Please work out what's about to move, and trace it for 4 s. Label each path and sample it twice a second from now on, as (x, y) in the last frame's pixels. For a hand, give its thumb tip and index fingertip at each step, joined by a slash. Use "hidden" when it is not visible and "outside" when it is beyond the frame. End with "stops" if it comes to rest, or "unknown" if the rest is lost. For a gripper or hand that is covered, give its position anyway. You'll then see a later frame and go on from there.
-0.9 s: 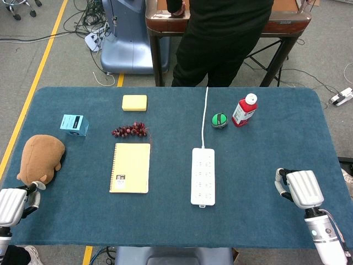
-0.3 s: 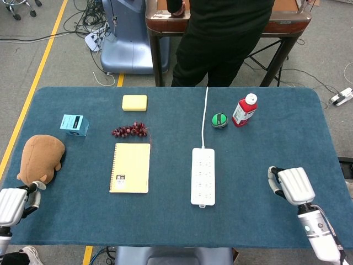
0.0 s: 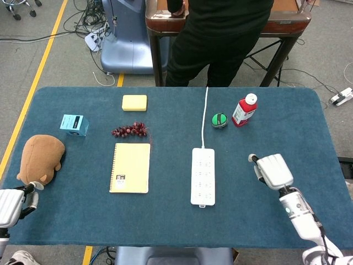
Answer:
left robot hand: (36, 193)/(42, 188) (33, 193)/(39, 188) stops
right robot hand: (256, 166)/(250, 159) (228, 157)/(222, 152) (214, 159)/(209, 155) (210, 159)/(205, 155) (208, 159)/(204, 156) (208, 158)/(203, 155) (214, 160)/(209, 155) (243, 166)/(237, 157) (260, 169)/(254, 158)

